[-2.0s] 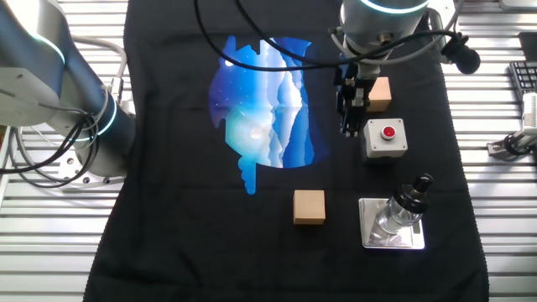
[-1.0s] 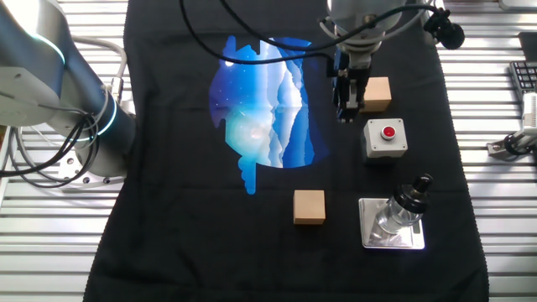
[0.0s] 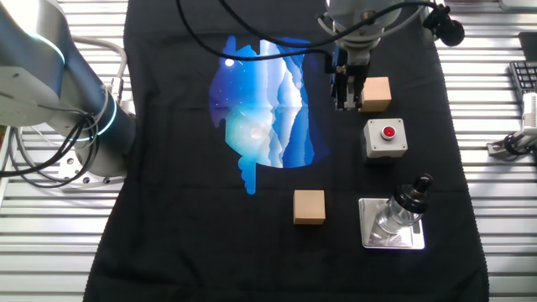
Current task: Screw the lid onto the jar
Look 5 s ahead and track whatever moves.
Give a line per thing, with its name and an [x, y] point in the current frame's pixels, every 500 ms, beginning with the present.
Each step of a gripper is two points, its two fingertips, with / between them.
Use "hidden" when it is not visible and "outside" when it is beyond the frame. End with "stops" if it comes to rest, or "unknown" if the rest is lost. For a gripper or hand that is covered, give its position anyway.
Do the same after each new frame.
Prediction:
gripper: [341, 106]/[341, 106] [340, 106]/[340, 106] [342, 106]/[342, 106] [382, 112]/[382, 112] [407, 127]/[407, 127] [414, 142]/[414, 142] [432, 144]/[432, 144] [430, 157]/[430, 157] [429, 161]/[429, 161] [429, 164]/[429, 164] [429, 167]/[429, 167]

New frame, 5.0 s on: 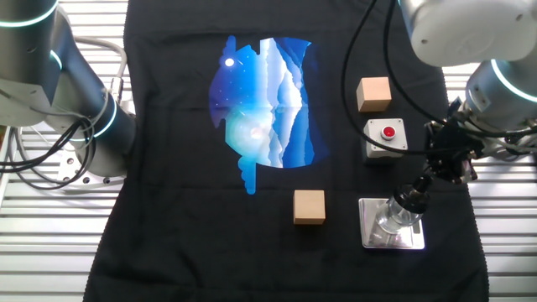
gripper: [429, 167]/[429, 167] [428, 173]/[428, 173] [429, 173]/[429, 173] [432, 167]/[432, 167] [431, 167]/[431, 167] [422, 161]/[422, 161] [411, 163]/[411, 163] [411, 163]/[411, 163] [411, 161]/[411, 161] [411, 162]/[411, 162] [411, 165]/[411, 165]

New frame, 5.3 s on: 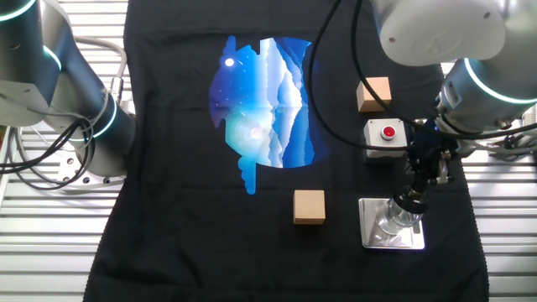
gripper: [411, 168]/[411, 168] [412, 168]/[412, 168] [420, 158]/[420, 158] [422, 157]/[422, 157] [422, 158]/[422, 158] [419, 156]/[425, 162] [412, 152]/[434, 170] [414, 157]/[439, 176] [416, 165]/[436, 180] [416, 170]/[433, 183] [415, 172]/[432, 186]

